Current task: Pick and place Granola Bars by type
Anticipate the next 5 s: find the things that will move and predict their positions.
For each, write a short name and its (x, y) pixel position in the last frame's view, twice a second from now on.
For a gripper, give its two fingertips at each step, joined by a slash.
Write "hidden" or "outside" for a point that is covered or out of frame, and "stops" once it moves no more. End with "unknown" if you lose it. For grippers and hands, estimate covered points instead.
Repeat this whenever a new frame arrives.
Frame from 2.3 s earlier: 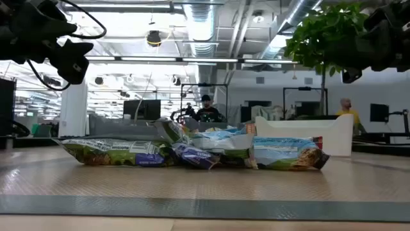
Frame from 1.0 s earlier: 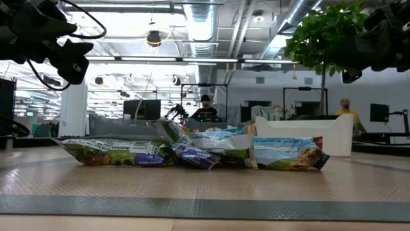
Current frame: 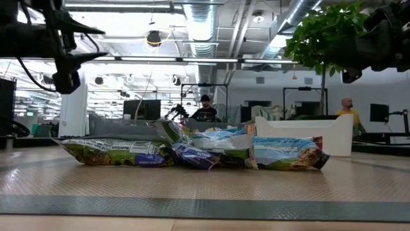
light blue granola bar: hidden hidden hidden hidden hidden hidden hidden (160, 112) (142, 96) (127, 84) hidden
robot's left gripper: (108, 53)/(106, 35) (115, 23)/(112, 6) (163, 40)/(169, 24) (165, 94)/(172, 81) (140, 126)/(139, 124) (144, 155)/(142, 157) (142, 154)/(143, 155) (145, 113)/(148, 113) (129, 76)/(133, 75) (124, 95)/(129, 96) (128, 106)/(138, 105)
robot's right gripper: (332, 48)/(324, 55) (331, 42)/(324, 50) (327, 13)/(322, 26) (302, 9)/(301, 21) (287, 44)/(286, 51) (287, 48)/(286, 54) (286, 44)/(285, 51) (285, 43)/(283, 50) (253, 31)/(256, 37) (248, 28)/(251, 34) (248, 28)/(251, 34)

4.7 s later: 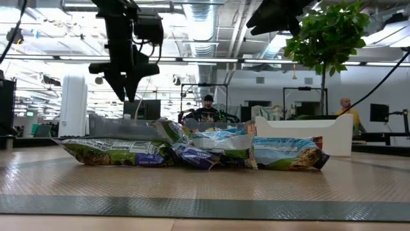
robot's left gripper: (123, 103)/(131, 104) (140, 101)/(151, 97) (164, 87)/(177, 77) (164, 133)/(179, 128) (160, 143)/(175, 141) (165, 154)/(178, 152) (162, 136)/(170, 134) (135, 89)/(141, 88) (126, 97)/(133, 97) (130, 97)/(140, 96) (151, 65)/(157, 54)
robot's right gripper: (248, 28)/(251, 34) (248, 28)/(251, 34) (261, 29)/(260, 37) (277, 28)/(273, 38) (277, 29)/(273, 39) (276, 29)/(273, 38) (270, 28)/(268, 37) (253, 20)/(253, 28) (245, 26)/(247, 32) (244, 25)/(247, 31) (256, 33)/(256, 39)

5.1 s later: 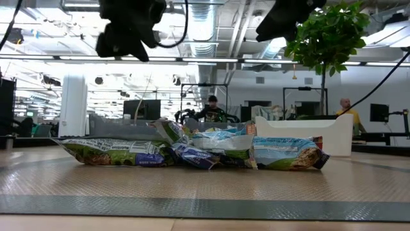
green and white granola bar: (173, 133) (173, 133) (173, 134) (172, 134) (172, 135) (166, 115) (159, 96) (146, 88) (131, 92) hidden hidden
robot's left gripper: (147, 61)/(152, 49) (149, 102)/(157, 92) (163, 117)/(173, 107) (167, 127)/(177, 119) (170, 136)/(178, 129) (170, 133)/(171, 133) (164, 105)/(165, 105) (137, 82)/(138, 82) (127, 94)/(133, 94) (157, 87)/(166, 82) (179, 52)/(186, 40)
robot's right gripper: (257, 34)/(257, 41) (262, 27)/(261, 35) (264, 25)/(262, 33) (263, 25)/(261, 32) (262, 24)/(260, 32) (263, 24)/(261, 32) (258, 25)/(258, 33) (245, 20)/(248, 25) (245, 23)/(248, 27) (248, 22)/(248, 28) (270, 18)/(268, 32)

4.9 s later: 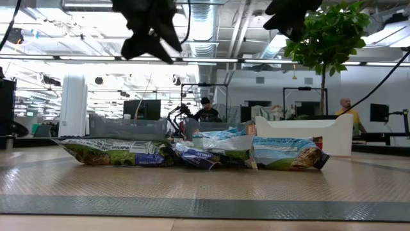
green granola bar with orange end: (224, 150) (224, 150) (224, 150) (221, 150) (217, 150) (186, 102) (148, 42) (143, 33) (139, 24) (137, 40) (135, 55)
blue granola bar with purple end: (288, 153) (288, 153) (288, 153) (285, 151) (282, 149) (241, 137) (189, 122) (188, 125) stops
robot's left gripper: (174, 61)/(182, 51) (168, 31)/(168, 13) outside (87, 30)/(75, 8) (79, 32)/(64, 9) (82, 34)/(70, 11) (115, 32)/(116, 14) (131, 38)/(138, 16) (143, 35)/(148, 12) (146, 32)/(148, 21) (141, 48)/(142, 44)
robot's right gripper: (268, 15)/(266, 28) (227, 34)/(232, 48) (214, 92)/(224, 101) (219, 125)/(230, 132) (214, 144)/(225, 150) (196, 124)/(199, 126) (148, 40)/(149, 42) (145, 29)/(146, 30) (140, 19)/(141, 20) (141, 17)/(141, 17) (143, 13)/(151, 26)

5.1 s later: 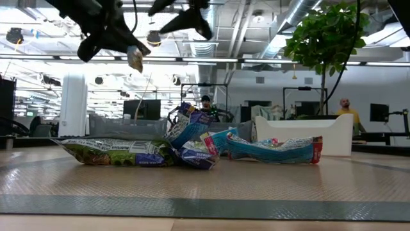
teal granola bar with red end: (275, 150) (275, 150) (275, 150) (275, 150) (275, 150) (275, 150) (275, 150) (272, 151) (272, 151) (269, 152) (265, 145)
robot's left gripper: (139, 54)/(142, 51) (125, 80)/(128, 79) (123, 100)/(132, 97) (146, 85)/(152, 77) (154, 47)/(157, 34) (151, 40)/(153, 26) (160, 29)/(163, 14) stops
robot's right gripper: (152, 15)/(161, 30) (187, 1)/(196, 15) (198, 14)/(206, 20) (194, 3)/(199, 13) outside/(222, 4) (302, 44)/(299, 56) (308, 118)/(302, 122) (301, 149)/(295, 151) (294, 155)/(289, 157) (284, 156)/(283, 156) (276, 152)/(276, 152)

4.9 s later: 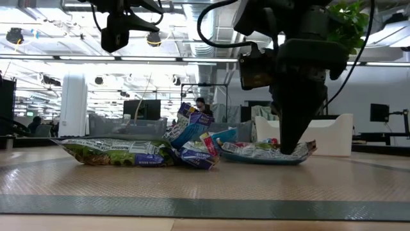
teal granola bar with red end: (266, 152) (257, 115) (247, 78) (293, 100) hidden hidden hidden hidden hidden hidden hidden
robot's left gripper: (160, 29)/(163, 14) (160, 29)/(163, 14) (165, 20)/(166, 5) (189, 8)/outside (209, 7)/(212, 0) (202, 18)/(204, 12) (192, 46)/(195, 40) (175, 65)/(180, 60) (158, 60)/(162, 55) stops
robot's right gripper: (280, 154)/(280, 154) (242, 112)/(242, 112) (257, 80)/(257, 80) (300, 100)/(300, 100) (312, 115)/(313, 115) (283, 99)/(290, 103) (265, 86)/(263, 90) (245, 104)/(238, 104) (236, 125)/(229, 124) (248, 145)/(241, 144) (244, 143)/(244, 142)

